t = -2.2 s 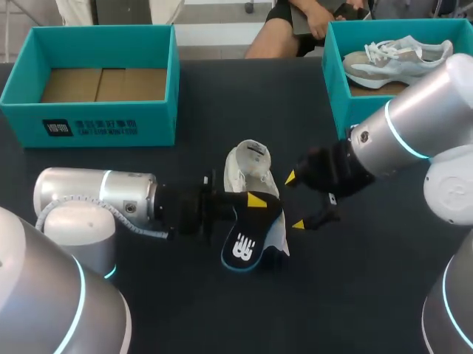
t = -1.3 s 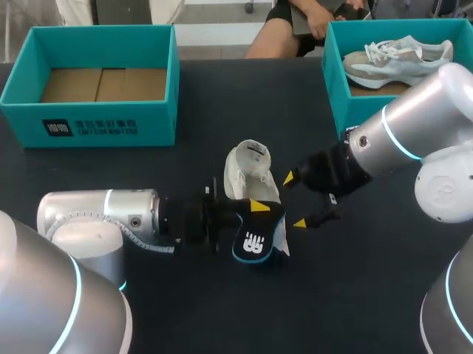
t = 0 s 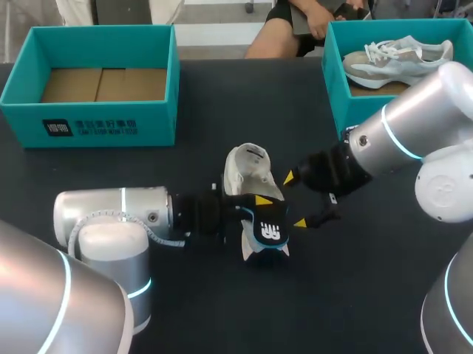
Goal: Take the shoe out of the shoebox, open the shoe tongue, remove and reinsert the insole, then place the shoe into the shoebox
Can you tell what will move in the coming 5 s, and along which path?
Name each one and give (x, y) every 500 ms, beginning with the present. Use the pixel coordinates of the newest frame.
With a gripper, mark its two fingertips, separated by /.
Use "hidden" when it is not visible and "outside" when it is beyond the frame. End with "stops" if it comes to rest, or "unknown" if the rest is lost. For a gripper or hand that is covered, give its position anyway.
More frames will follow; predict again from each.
black insole with blue edge: (265, 215) (265, 212) (264, 210) (262, 204) (262, 203) (261, 202) (261, 200) (261, 199) (260, 196) stops
robot's left gripper: (270, 207)/(270, 210) (270, 205)/(270, 209) (269, 199)/(270, 211) (270, 196)/(271, 210) (265, 200)/(266, 213) (266, 210)/(266, 213) (261, 208)/(261, 210) (266, 201)/(266, 212) (267, 210)/(267, 213) (263, 204)/(263, 207) (269, 199)/(269, 210)

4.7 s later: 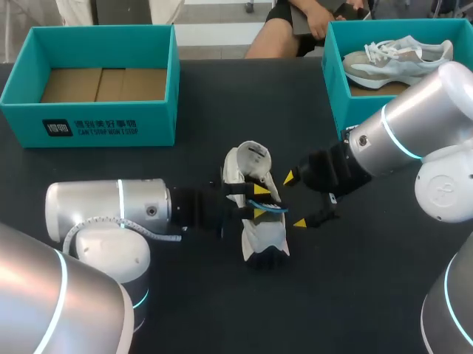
robot's left gripper: (268, 197)/(268, 209) (270, 202)/(270, 213) (268, 209)/(268, 212) (268, 206)/(267, 210) (270, 203)/(270, 215) (266, 215)/(266, 218) (267, 205)/(267, 218) (266, 191)/(267, 211) (255, 192)/(254, 212) (249, 162)/(239, 199) (253, 151)/(229, 186)
robot's right gripper: (297, 226)/(288, 190) (297, 226)/(288, 190) (297, 226)/(288, 190) (297, 226)/(288, 190) (297, 226)/(288, 190) (297, 226)/(288, 190) (297, 226)/(288, 190) (297, 226)/(288, 190) (297, 227)/(288, 190) (326, 215)/(315, 180) (345, 187)/(335, 151)

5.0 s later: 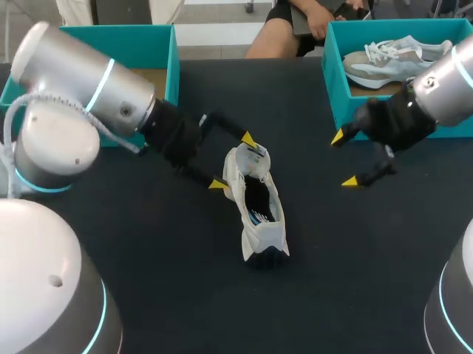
robot's left gripper: (253, 151)/(229, 186) (253, 152)/(224, 183) (258, 152)/(241, 162) (261, 176)/(261, 176) (260, 194)/(260, 194) (255, 209)/(254, 209) (253, 207)/(252, 207) (250, 213)/(249, 213) (258, 221)/(257, 221) (257, 223)/(256, 223) (260, 234)/(259, 234)
robot's right gripper: (345, 187)/(335, 151) (376, 161)/(361, 125) stops

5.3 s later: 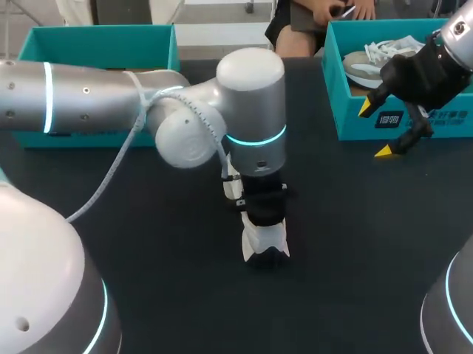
robot's left gripper: (265, 233)/(264, 234) (270, 228)/(269, 228) (259, 214)/(258, 215) (258, 226)/(257, 226) (267, 222)/(267, 222) (256, 210)/(255, 211) (252, 213)/(252, 214) (249, 222)/(248, 222) (255, 228)/(255, 228) (259, 229)/(258, 229) (266, 230)/(265, 230)

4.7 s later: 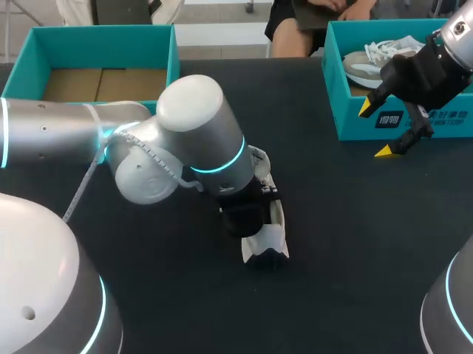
robot's left gripper: (260, 229)/(259, 229) (268, 230)/(267, 230) (267, 216)/(267, 217) (260, 204)/(259, 204) (267, 188)/(249, 192) (271, 191)/(234, 199) (273, 186)/(235, 191) (268, 170)/(234, 173) (259, 173)/(249, 175) (259, 189)/(249, 190) (258, 192)/(246, 194)

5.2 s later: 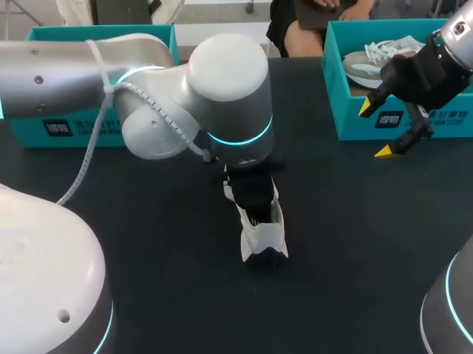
white sneaker: (256, 204) (256, 204) (256, 204) (256, 204) (256, 204) (253, 204) (251, 205) (248, 206) (240, 181) (232, 156) (226, 144)
robot's left gripper: (258, 195)/(247, 198) (267, 173)/(237, 194) (264, 187)/(236, 216) (260, 205)/(249, 242) (268, 221)/(261, 253) (269, 231)/(268, 266) (264, 250)/(264, 263) (260, 258)/(260, 264) (242, 239)/(240, 244) (228, 204)/(224, 210) (220, 196)/(216, 202)

